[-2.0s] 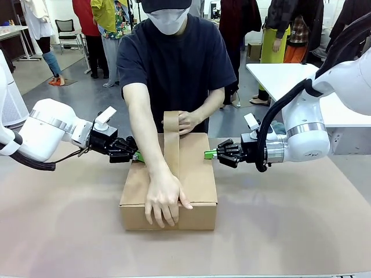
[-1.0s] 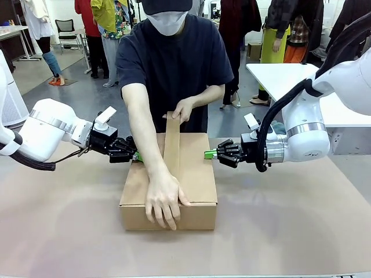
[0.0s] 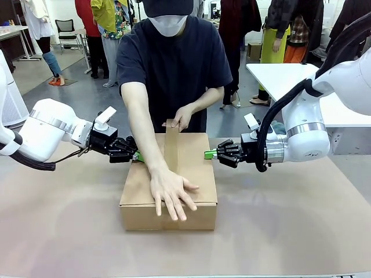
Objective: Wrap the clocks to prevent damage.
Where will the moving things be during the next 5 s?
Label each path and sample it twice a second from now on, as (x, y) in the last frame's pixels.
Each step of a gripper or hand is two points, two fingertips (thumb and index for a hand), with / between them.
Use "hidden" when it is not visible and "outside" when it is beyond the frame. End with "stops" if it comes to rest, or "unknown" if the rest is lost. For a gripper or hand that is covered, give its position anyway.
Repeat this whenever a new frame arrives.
brown packing tape roll: (172, 130) (173, 132) (173, 133) (196, 130) (224, 126) hidden hidden hidden hidden hidden (284, 148)
hand on the left: (198, 187)/(195, 210) (191, 155)/(188, 172) (183, 136)/(186, 147) (182, 133)/(187, 141) (182, 134)/(188, 138) (182, 134)/(188, 138) (178, 127)/(182, 130) (160, 124)/(161, 128) (144, 132)/(142, 140) (146, 128)/(143, 134) (147, 123)/(145, 129)
hand on the right: (173, 126)/(163, 125) (173, 128)/(164, 127) (171, 123)/(171, 130) (193, 119)/(197, 125) (222, 116)/(229, 118) (256, 128)/(264, 129) (270, 130)/(277, 132) (240, 126)/(246, 130) (213, 133)/(216, 140) (210, 127)/(213, 132) (207, 121)/(210, 125)
robot's left gripper: (147, 158)/(147, 158) (147, 158)/(147, 158) (147, 158)/(147, 158) (147, 158)/(147, 158) (147, 158)/(147, 158) (147, 158)/(147, 158) (147, 158)/(147, 158) (147, 158)/(147, 158) (139, 148)/(139, 148) (101, 125)/(101, 125) (57, 121)/(57, 121)
robot's right gripper: (205, 155)/(205, 155) (205, 155)/(205, 155) (205, 155)/(205, 155) (205, 155)/(205, 155) (205, 155)/(205, 155) (205, 155)/(205, 155) (205, 155)/(205, 155) (205, 155)/(205, 155) (207, 147)/(207, 147) (234, 135)/(234, 135) (269, 117)/(269, 117)

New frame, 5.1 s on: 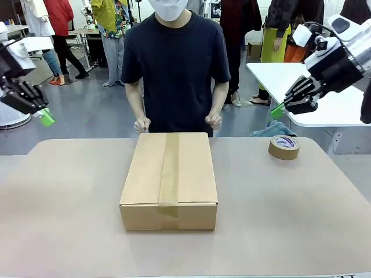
brown cardboard box: (169, 182) (169, 182) (168, 171) (197, 139) (231, 110) (268, 90) (292, 84) (311, 83) (323, 88) (327, 90) (327, 91)
hand on the left: (148, 122)/(145, 128) (138, 134)/(136, 145) (142, 126)/(136, 138) (162, 106)/(159, 118) (188, 88)/(191, 99) (232, 79)/(247, 88) (268, 78)/(280, 85) (291, 78)/(302, 85) (303, 85)/(313, 93) (306, 89)/(317, 99) (307, 89)/(318, 99)
hand on the right: (207, 119)/(210, 124) (209, 131)/(213, 147) (202, 123)/(210, 140) (214, 102)/(220, 111) (230, 81)/(233, 85) (245, 73)/(253, 76) outside outside (290, 72)/(293, 79) stops
robot's left gripper: (51, 125)/(51, 125) (47, 130)/(47, 130) (48, 130)/(48, 129) (48, 130)/(48, 130) (45, 131)/(50, 128) (31, 129)/(46, 120) (28, 130)/(45, 121) (25, 129)/(45, 119) (25, 130)/(45, 119) (37, 112)/(48, 101) (40, 117)/(46, 106)
robot's right gripper: (273, 116)/(273, 116) (274, 117)/(274, 117) (274, 116)/(274, 116) (274, 116)/(274, 116) (274, 114)/(274, 118) (274, 110)/(275, 121) (276, 107)/(278, 124) (278, 107)/(280, 126) (277, 107)/(279, 126) (293, 102)/(287, 113) (303, 110)/(296, 118)

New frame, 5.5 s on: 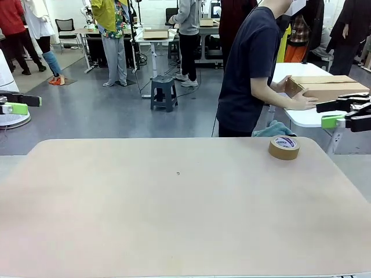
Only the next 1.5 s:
robot's left gripper: (27, 111)/(40, 103) (20, 107)/(37, 99) stops
robot's right gripper: (316, 110)/(321, 123) (321, 114)/(326, 127) stops

